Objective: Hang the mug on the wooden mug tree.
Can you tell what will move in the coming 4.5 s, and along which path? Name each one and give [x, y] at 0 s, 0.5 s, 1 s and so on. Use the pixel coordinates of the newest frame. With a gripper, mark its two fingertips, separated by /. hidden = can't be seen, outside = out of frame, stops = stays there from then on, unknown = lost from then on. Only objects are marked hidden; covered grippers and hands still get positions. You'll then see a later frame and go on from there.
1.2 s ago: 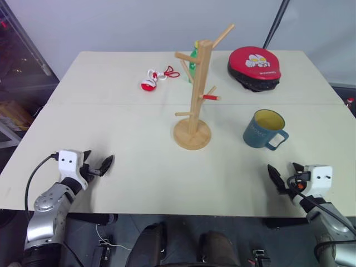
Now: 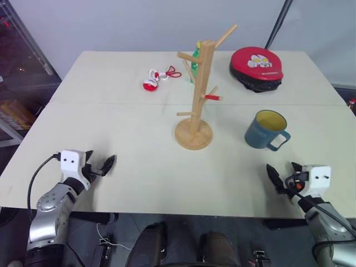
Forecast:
blue mug with yellow interior: [266, 130] [266, 129] [266, 129] [265, 128] [265, 128] [263, 132] [238, 127] [211, 119] [204, 113] [202, 111]
left gripper: [93, 150]/[115, 155] [147, 149]/[163, 166] [179, 145]/[191, 170] [183, 145]/[195, 171] [183, 146]/[195, 172] [184, 143]/[197, 169] [173, 137]/[186, 161] [162, 130]/[174, 152] [164, 121]/[175, 147] [164, 116]/[176, 142]
right gripper: [267, 164]/[291, 162] [263, 157]/[289, 156] [270, 146]/[299, 148] [273, 142]/[298, 146] [275, 140]/[292, 143] [278, 138]/[284, 138] [254, 122]/[259, 120] [229, 106]/[232, 102] [222, 98]/[225, 94] [218, 97]/[221, 92]

